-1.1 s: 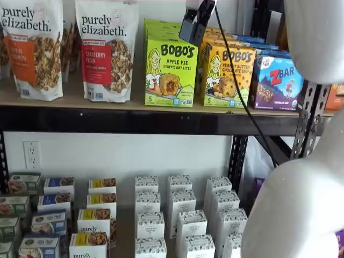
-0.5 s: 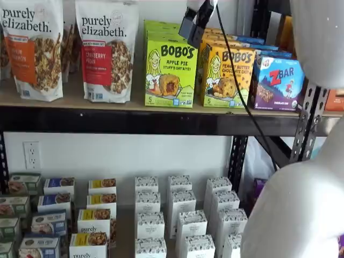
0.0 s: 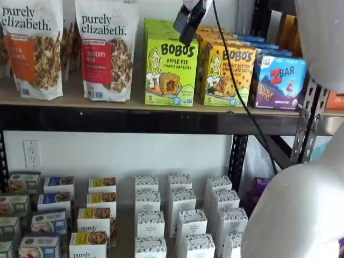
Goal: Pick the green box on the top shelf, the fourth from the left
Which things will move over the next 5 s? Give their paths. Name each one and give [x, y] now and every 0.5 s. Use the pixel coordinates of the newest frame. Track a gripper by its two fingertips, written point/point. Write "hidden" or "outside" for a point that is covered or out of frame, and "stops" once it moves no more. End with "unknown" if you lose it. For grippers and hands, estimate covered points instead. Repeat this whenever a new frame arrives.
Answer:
robot gripper: [184, 44]/[178, 30] [183, 42]/[177, 29] [184, 49]/[178, 35] [185, 55]/[178, 41] [184, 61]/[178, 46] [182, 66]/[177, 51] [181, 68]/[177, 53] [181, 68]/[177, 55] [181, 68]/[178, 57] [180, 67]/[178, 60] [180, 66]/[179, 60]

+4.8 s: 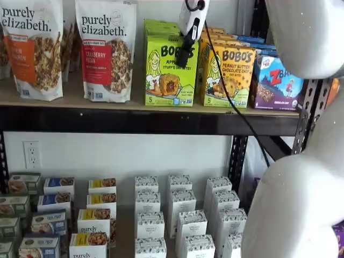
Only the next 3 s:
green Bobo's apple pie box: [171, 70] [172, 70] [173, 68] [175, 67] [180, 69] [185, 73] [193, 83]
robot gripper: [180, 67]/[178, 60] [181, 66]/[180, 59] [183, 64]/[181, 58] [185, 62]/[183, 56] [190, 64]/[188, 58] [196, 68]/[193, 62] [205, 78]/[202, 71]

